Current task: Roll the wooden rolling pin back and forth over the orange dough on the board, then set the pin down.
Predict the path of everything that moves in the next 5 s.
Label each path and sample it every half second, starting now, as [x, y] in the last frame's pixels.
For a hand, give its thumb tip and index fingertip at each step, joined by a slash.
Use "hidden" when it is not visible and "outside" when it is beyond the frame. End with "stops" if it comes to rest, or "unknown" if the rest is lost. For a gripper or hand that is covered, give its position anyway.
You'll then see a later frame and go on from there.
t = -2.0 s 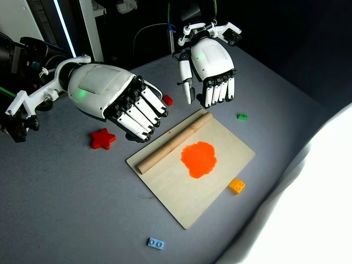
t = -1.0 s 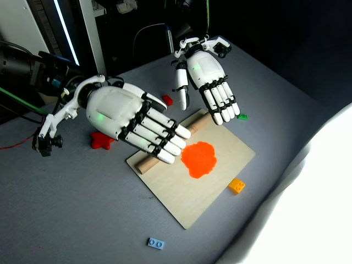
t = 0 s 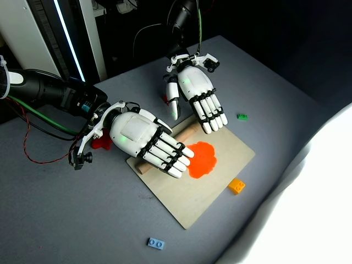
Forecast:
wooden rolling pin: [175, 143] [175, 143] [175, 143] [175, 143] [176, 144] [178, 146] [181, 149] [182, 150] [185, 152] [187, 154] [190, 158]
left robot hand: [171, 132]/[193, 155] [171, 134]/[192, 157] [171, 135]/[192, 158] [173, 136]/[193, 160] [173, 137]/[193, 161] [174, 139]/[194, 163] [178, 141]/[198, 167] [181, 142]/[200, 170] [183, 144]/[203, 172] [185, 147]/[205, 174] [188, 150]/[208, 179]
right robot hand: [175, 119]/[208, 133] [175, 123]/[207, 137] [177, 126]/[209, 140] [178, 130]/[211, 144] [180, 132]/[213, 146] [180, 134]/[213, 148] [182, 137]/[216, 151] [182, 139]/[217, 155] [185, 142]/[220, 157] [189, 144]/[224, 159] [190, 147]/[225, 162]

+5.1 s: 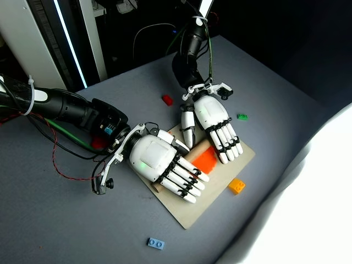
wooden rolling pin: [191, 159] [194, 162] [198, 166] [200, 168] [202, 170] [205, 173] [207, 175] stops
left robot hand: [189, 151]/[208, 180] [191, 155]/[211, 184] [195, 159]/[214, 190] [197, 162]/[217, 194] [199, 165]/[220, 197] [202, 167]/[222, 200] [204, 170]/[224, 204] [204, 172]/[224, 207] stops
right robot hand: [190, 148]/[225, 163] [194, 150]/[229, 165] [196, 152]/[232, 167] [199, 155]/[235, 170] [202, 157]/[238, 173] [204, 160]/[241, 176] [206, 162]/[244, 177] [208, 163]/[246, 179] [209, 164]/[247, 180] [209, 164]/[246, 180] [208, 163]/[244, 180]

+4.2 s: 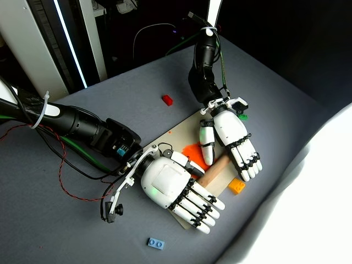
wooden rolling pin: [209, 176] [209, 176] [209, 176] [208, 176] [206, 174] [204, 173] [202, 171] [200, 169] [198, 167] [196, 166] [192, 162]
left robot hand: [203, 174]/[224, 208] [203, 174]/[223, 207] [203, 174]/[221, 206] [202, 174]/[219, 205] [196, 169]/[215, 200] [193, 167]/[212, 196] [191, 164]/[209, 193] [187, 161]/[205, 190] [184, 159]/[202, 187] [182, 158]/[200, 185] [180, 154]/[197, 182]
right robot hand: [210, 164]/[247, 180] [209, 163]/[245, 180] [208, 162]/[243, 180] [207, 161]/[241, 179] [203, 157]/[237, 175] [201, 154]/[233, 173] [199, 150]/[231, 169] [198, 147]/[230, 165] [196, 143]/[228, 161] [193, 139]/[225, 158] [190, 136]/[221, 156]

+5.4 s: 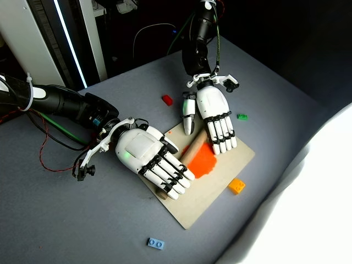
wooden rolling pin: [188, 158] [186, 157] [184, 156] [183, 155] [181, 153] [179, 151] stops
left robot hand: [177, 151]/[194, 178] [176, 150]/[192, 177] [175, 149]/[190, 176] [173, 148]/[189, 175] [171, 147]/[187, 173] [169, 146]/[185, 171] [170, 146]/[185, 171] [171, 145]/[186, 172] [172, 145]/[187, 172] [173, 145]/[188, 172] [177, 141]/[193, 168]
right robot hand: [188, 134]/[217, 154] [186, 131]/[214, 152] [183, 129]/[211, 149] [180, 126]/[208, 147] [179, 123]/[206, 144] [177, 121]/[204, 142] [178, 121]/[205, 141] [179, 121]/[208, 142] [181, 121]/[210, 142] [184, 122]/[213, 143] [192, 124]/[225, 144]

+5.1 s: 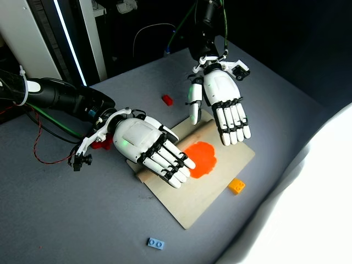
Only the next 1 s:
left robot hand: [178, 140]/[195, 167] [190, 145]/[212, 178] [186, 139]/[198, 165]
right robot hand: [194, 124]/[227, 145] [205, 117]/[243, 140] [195, 109]/[221, 125]

